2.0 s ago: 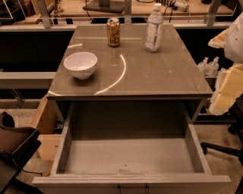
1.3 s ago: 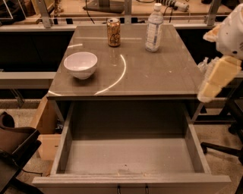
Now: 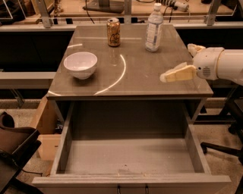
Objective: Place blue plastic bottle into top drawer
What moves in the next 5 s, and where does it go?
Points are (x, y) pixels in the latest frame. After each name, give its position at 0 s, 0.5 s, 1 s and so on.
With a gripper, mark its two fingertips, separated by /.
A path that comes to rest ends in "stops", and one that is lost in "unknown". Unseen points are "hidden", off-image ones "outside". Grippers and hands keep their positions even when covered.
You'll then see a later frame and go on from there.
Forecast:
robot gripper: (162, 78)/(189, 46) (159, 74)/(188, 42) (157, 68)/(187, 39) (156, 63)/(186, 38) (155, 58)/(184, 37) (156, 52)/(185, 33) (155, 46)/(184, 30) (153, 42)/(183, 26) (152, 37)/(181, 22) (150, 34)/(178, 19) (146, 31)/(173, 18)

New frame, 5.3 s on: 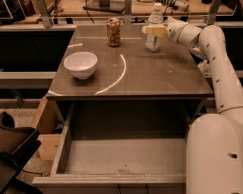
clear plastic bottle with blue label: (155, 28) (155, 28) (154, 27) (153, 27) (152, 27) (158, 24) (169, 19) (183, 21) (196, 26) (194, 45) (193, 64)
robot gripper: (144, 30)/(169, 18) (145, 26)/(159, 19) (145, 24)/(155, 19) (145, 24)/(154, 18) (144, 24)/(153, 18) (150, 20)/(159, 15) (160, 16)/(169, 10) (174, 17)/(183, 12) (186, 21)/(196, 15) (184, 39)/(195, 32) (182, 58)/(194, 50)

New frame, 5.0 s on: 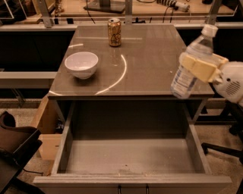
clear plastic bottle with blue label: (193, 64) (188, 86) (177, 95) (166, 96) (164, 95) (157, 102) (142, 115) (123, 130) (108, 139) (103, 142) (101, 142)
robot gripper: (182, 58)/(194, 50) (177, 82)/(190, 72) (168, 94)/(179, 81) (158, 98)/(168, 83) (156, 97)/(166, 83) (149, 106)/(157, 89) (133, 120)/(139, 102) (113, 135)/(118, 117) (99, 144)/(104, 126) (94, 148)/(99, 129) (93, 147)/(98, 128)

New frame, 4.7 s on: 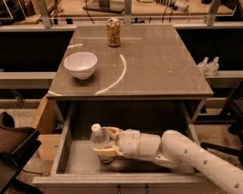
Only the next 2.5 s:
robot gripper: (92, 149)/(98, 130) (93, 146)/(98, 128) (93, 146)/(98, 128) (93, 145)/(98, 127) (92, 152)/(102, 123) (92, 158)/(106, 119)

